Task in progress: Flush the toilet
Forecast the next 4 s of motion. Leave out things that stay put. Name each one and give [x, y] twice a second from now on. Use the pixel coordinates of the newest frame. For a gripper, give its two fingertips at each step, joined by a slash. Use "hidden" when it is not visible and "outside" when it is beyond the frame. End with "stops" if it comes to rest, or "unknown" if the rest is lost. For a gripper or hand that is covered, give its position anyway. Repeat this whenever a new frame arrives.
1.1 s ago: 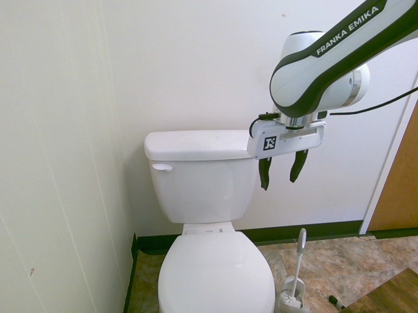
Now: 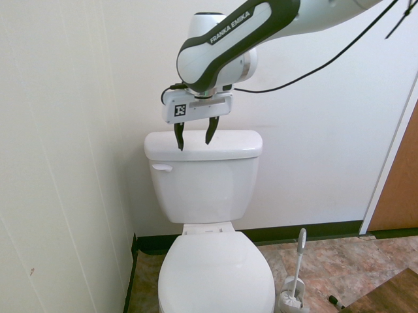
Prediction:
robot gripper: [182, 151]/[207, 143] [164, 155]/[189, 148] [157, 161]/[176, 156] [156, 162]/[166, 159] [158, 164]/[161, 163] [159, 170]/[160, 169] [158, 167]/[160, 166] [158, 151]/[159, 150] [185, 149]/[187, 148]

